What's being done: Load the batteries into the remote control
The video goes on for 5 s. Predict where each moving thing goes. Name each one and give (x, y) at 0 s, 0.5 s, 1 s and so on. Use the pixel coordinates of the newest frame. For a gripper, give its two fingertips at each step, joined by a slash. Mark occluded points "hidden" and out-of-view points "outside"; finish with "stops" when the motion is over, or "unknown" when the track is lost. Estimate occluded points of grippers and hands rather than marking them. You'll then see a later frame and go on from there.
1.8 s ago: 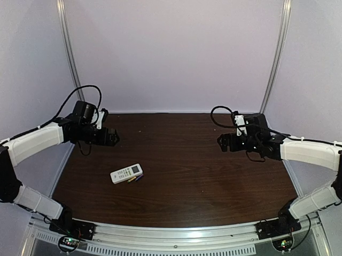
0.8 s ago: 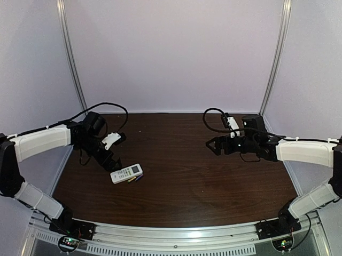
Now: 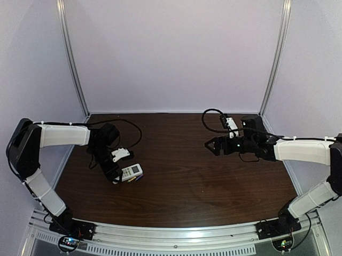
white remote control: (127, 174) (127, 173) (132, 167) (134, 164) (154, 140) (184, 152) (186, 162) (187, 170) (186, 173) (185, 176) (188, 156)
white battery cover: hidden hidden hidden hidden hidden hidden hidden (172, 185) (171, 188) (172, 191) (178, 170)
left gripper: (120, 182)/(116, 173) (121, 181)/(117, 173) (126, 174)/(122, 166) (130, 171)/(126, 162) (151, 148)/(146, 139) (177, 163)/(178, 150) (174, 175)/(181, 160) (170, 184)/(182, 168) (168, 187)/(183, 169) (161, 180)/(184, 163) (157, 144)/(160, 133)
right gripper: (205, 145)/(206, 143) (205, 144)/(206, 142) (208, 143)/(209, 141) (209, 142)/(210, 141) (212, 137)/(213, 135) (214, 139)/(220, 128) (211, 154)/(210, 136) (204, 168)/(199, 146) (193, 173)/(191, 158) (191, 174)/(194, 162) (192, 150)/(196, 144)

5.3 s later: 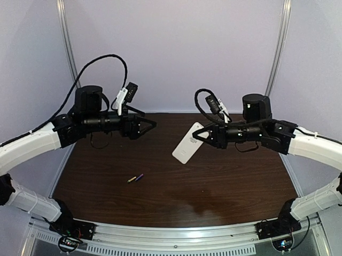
white remote control: (190, 143) (189, 141) (188, 140) (186, 138) (186, 139) (188, 136) (189, 138) (191, 134) (192, 132) (194, 132) (196, 132)
white battery cover: (181, 156) (179, 151) (176, 149) (174, 147) (174, 148) (174, 144) (176, 146) (178, 141) (178, 140) (179, 139) (181, 139)
left gripper: (156, 125)/(144, 115) (167, 151)/(166, 150) (173, 150)/(172, 150) (176, 146)/(174, 148) (176, 147)/(174, 149) (178, 147)/(177, 149) (181, 142)/(178, 145) (182, 140)/(180, 142) (181, 140)/(179, 142) stops
right gripper: (193, 135)/(197, 132) (194, 133)/(197, 132) (193, 131)/(196, 132) (192, 130)/(195, 131) (193, 130)/(196, 131) (195, 128)/(198, 129) (195, 131)/(198, 132) (197, 127)/(200, 128) (199, 126)/(201, 127) (201, 125)/(203, 127) (202, 125)/(205, 127)

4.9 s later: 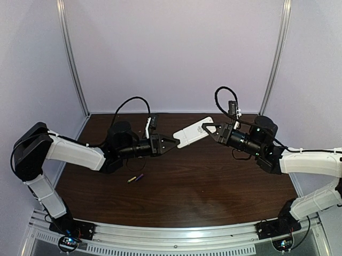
white remote control: (195, 132) (200, 132) (201, 131) (200, 131) (201, 132) (203, 133) (203, 132) (201, 131) (202, 131) (209, 129) (214, 132)
white battery cover: (181, 139) (185, 138) (186, 138) (186, 137) (188, 138) (188, 139) (188, 138) (187, 137) (187, 137) (180, 137) (173, 148)
left gripper: (180, 142)/(178, 143) (178, 143)/(177, 143) (179, 142)/(178, 142) (182, 136)/(181, 138) (184, 136)/(183, 138) (183, 137)/(182, 139) (182, 138)/(181, 140) (185, 136)/(183, 138) (184, 136)/(183, 138) (177, 137)/(176, 138) (171, 146)/(171, 148)
right gripper: (202, 125)/(205, 127) (206, 126)/(208, 127) (207, 125)/(209, 127) (206, 125)/(209, 127) (207, 125)/(210, 127) (208, 127)/(211, 128) (208, 126)/(211, 128) (207, 125)/(210, 126) (208, 125)/(210, 126) (215, 123)/(218, 125) (220, 126)/(223, 128)

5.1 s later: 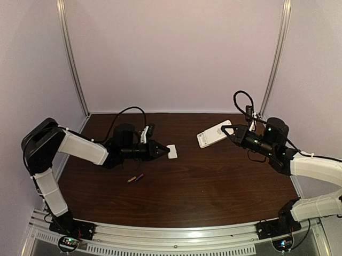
white remote control: (215, 134) (216, 137) (217, 138) (219, 139) (218, 141) (210, 148) (202, 152) (199, 151) (197, 148) (195, 145) (200, 145)
white battery cover: (172, 151) (170, 159) (166, 161) (163, 162) hidden (162, 162) hidden hidden hidden hidden hidden
left gripper: (170, 150)/(169, 151) (169, 159)/(170, 159) (166, 164)/(169, 161) (163, 169)/(169, 163) (163, 166)/(170, 159) (184, 158)/(173, 142) (197, 168)/(188, 153) (199, 163)/(187, 150) (198, 160)/(187, 148) (197, 158)/(186, 145) (180, 152)/(168, 142)
right gripper: (221, 127)/(224, 129) (221, 131)/(224, 133) (222, 132)/(225, 133) (224, 132)/(227, 134) (224, 134)/(227, 136) (215, 140)/(218, 141) (207, 144)/(211, 144) (204, 143)/(207, 144) (201, 141)/(204, 141) (199, 140)/(202, 140) (203, 140)/(206, 139)

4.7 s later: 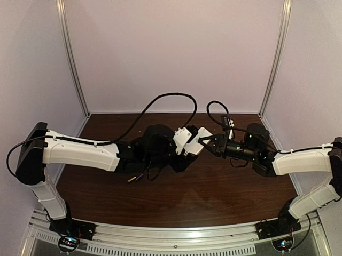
white remote control: (194, 145) (202, 145) (205, 149) (204, 154) (203, 158) (202, 162) (201, 164) (199, 174) (195, 179) (191, 183) (188, 185)
gold battery: (131, 180) (131, 180) (131, 180) (131, 180) (131, 180) (132, 180) (130, 177) (158, 169) hidden hidden hidden
left gripper: (197, 157)/(185, 145) (172, 149)/(160, 140) (148, 158)/(142, 152) (133, 176)/(133, 170) (133, 180)/(129, 176) (133, 181)/(130, 178) (130, 179)/(128, 175) (156, 172)/(157, 167) (167, 181)/(169, 176) (174, 194)/(176, 189) (175, 197)/(177, 192)
right gripper: (198, 140)/(201, 139) (206, 140)/(209, 139) (208, 143)/(211, 143) (207, 148)/(210, 147) (206, 152)/(209, 151) (205, 155)/(208, 154) (204, 157)/(207, 157) (201, 166)/(204, 167) (198, 171)/(201, 173) (194, 175)/(197, 177) (192, 177)/(194, 179)

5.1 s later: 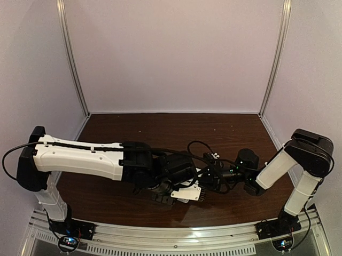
left gripper: (175, 197)/(177, 193) (176, 198)/(178, 193) (175, 196)/(178, 192) (167, 170)/(165, 164) (160, 155)/(157, 150) (167, 170)/(167, 168) (175, 180)/(175, 178) (176, 182)/(177, 180) (176, 184)/(177, 182) stops

